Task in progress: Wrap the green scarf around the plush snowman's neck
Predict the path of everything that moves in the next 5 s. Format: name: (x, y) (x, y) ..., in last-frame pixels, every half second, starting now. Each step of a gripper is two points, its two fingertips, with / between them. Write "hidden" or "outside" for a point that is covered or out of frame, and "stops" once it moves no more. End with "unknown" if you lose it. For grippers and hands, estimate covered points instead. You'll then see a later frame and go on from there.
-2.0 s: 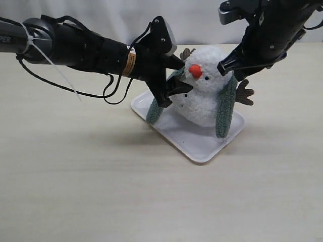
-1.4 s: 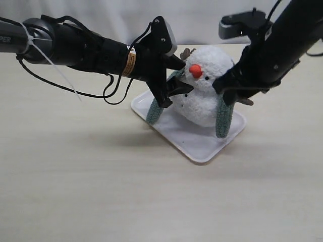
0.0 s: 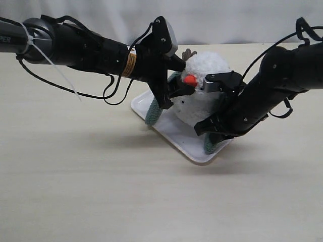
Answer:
robot's left gripper: (187, 68)/(195, 91) (187, 68)/(195, 91) (187, 68)/(195, 91) (187, 68)/(195, 91) (187, 69)/(194, 92) (186, 71)/(193, 94) (184, 72)/(191, 95) (167, 67)/(176, 88) (167, 75)/(175, 92) (168, 73)/(176, 87) (172, 97)/(172, 97)
robot's right gripper: (211, 141)/(213, 141) (206, 147)/(208, 146) (202, 153)/(218, 148) (224, 80)/(235, 76) (238, 61)/(240, 60) (218, 79)/(220, 79) (223, 72)/(224, 71) (218, 43)/(220, 43) (198, 55)/(211, 50) (198, 56)/(211, 52) (202, 58)/(208, 56)

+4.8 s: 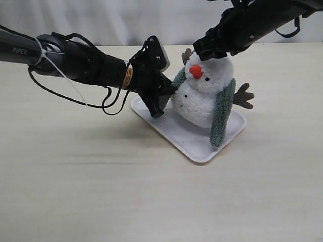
green knitted scarf: (201, 102) (201, 104) (200, 105) (200, 105) (198, 105) (199, 106) (200, 107) (205, 108) (208, 107) stops
robot's left gripper: (174, 89)/(175, 92) (173, 98)/(173, 98) (172, 96)/(174, 101) (173, 97)/(176, 103) (174, 98)/(176, 103) (174, 98)/(176, 103) (178, 94)/(184, 103) (189, 100)/(194, 109) (191, 103)/(196, 111) (191, 113)/(195, 121) (198, 124)/(201, 131)
robot's right gripper: (199, 57)/(211, 53) (206, 59)/(207, 58) (207, 49)/(221, 44) (217, 124)/(239, 119) (207, 143)/(209, 142) (203, 146)/(204, 146) (186, 124)/(188, 124) (205, 58)/(206, 58) (209, 65)/(210, 64) (209, 65)/(210, 64) (208, 67)/(210, 67)

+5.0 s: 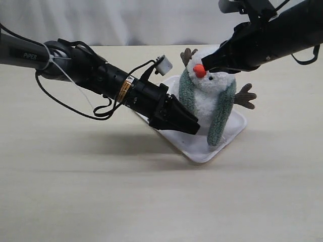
robot's left gripper: (198, 124)/(201, 131) (205, 126)/(205, 126) (129, 40)/(129, 40) (44, 27)/(44, 27) outside outside outside outside outside outside outside
robot's right gripper: (208, 67)/(210, 67) (212, 55)/(214, 55) (236, 89)/(238, 89) (210, 69)/(212, 68) (283, 4)/(286, 2) outside outside stops

